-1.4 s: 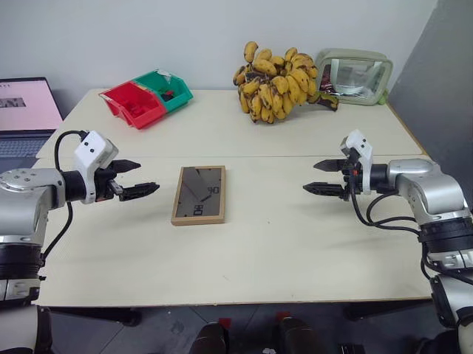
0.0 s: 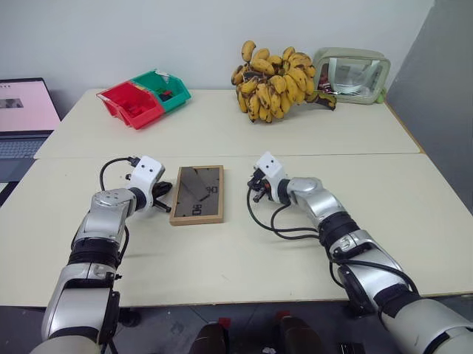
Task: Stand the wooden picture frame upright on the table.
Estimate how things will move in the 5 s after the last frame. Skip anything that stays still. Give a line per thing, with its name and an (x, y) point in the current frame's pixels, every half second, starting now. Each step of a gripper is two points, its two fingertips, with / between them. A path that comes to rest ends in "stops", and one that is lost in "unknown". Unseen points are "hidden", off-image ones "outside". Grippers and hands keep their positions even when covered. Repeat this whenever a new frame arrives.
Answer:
wooden picture frame: (199, 195) (230, 198) (256, 207) (259, 215) (255, 215) (253, 216) (245, 220) (240, 218) (229, 188) (225, 166) (229, 163)
left gripper: (172, 186)/(169, 184) (207, 200)/(204, 198) (231, 212)/(229, 211) (231, 220)/(229, 219) (219, 222)/(216, 221) (233, 227)/(229, 229) (256, 230)/(250, 237) (253, 232)/(247, 237) (240, 211)/(234, 211) (233, 193)/(227, 193) (236, 191)/(230, 191)
right gripper: (248, 184)/(250, 182) (262, 197)/(265, 194) (282, 212)/(284, 210) (290, 217)/(292, 215) (299, 201)/(301, 199) (286, 209)/(288, 207) (268, 215)/(271, 212) (269, 210)/(271, 207) (281, 189)/(287, 181) (259, 164)/(267, 147) (227, 162)/(240, 138)

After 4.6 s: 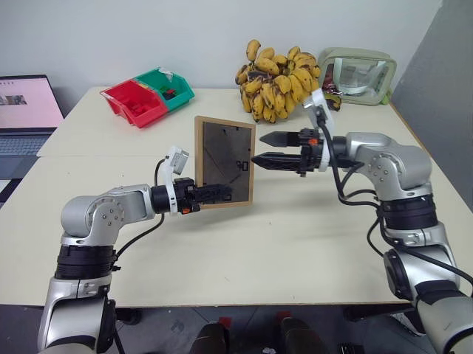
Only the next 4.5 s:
wooden picture frame: (225, 163) (230, 164) (236, 168) (243, 176) (248, 187) (249, 186) (250, 185) (257, 178) (250, 152) (246, 170)
left gripper: (233, 190)/(227, 190) (237, 192)/(231, 192) (242, 195)/(236, 196) (248, 201)/(242, 204) (253, 210)/(247, 213) (254, 208)/(248, 211) (256, 205)/(249, 208) (225, 186)/(219, 198) (209, 199)/(184, 189) (206, 204)/(180, 190)
right gripper: (251, 159)/(259, 139) (222, 162)/(235, 137) (239, 162)/(249, 152) (266, 147)/(269, 164) (269, 143)/(269, 177) (265, 154)/(267, 174) (262, 165)/(265, 172) (269, 167)/(272, 169) (255, 173)/(262, 163) (249, 190)/(255, 184)

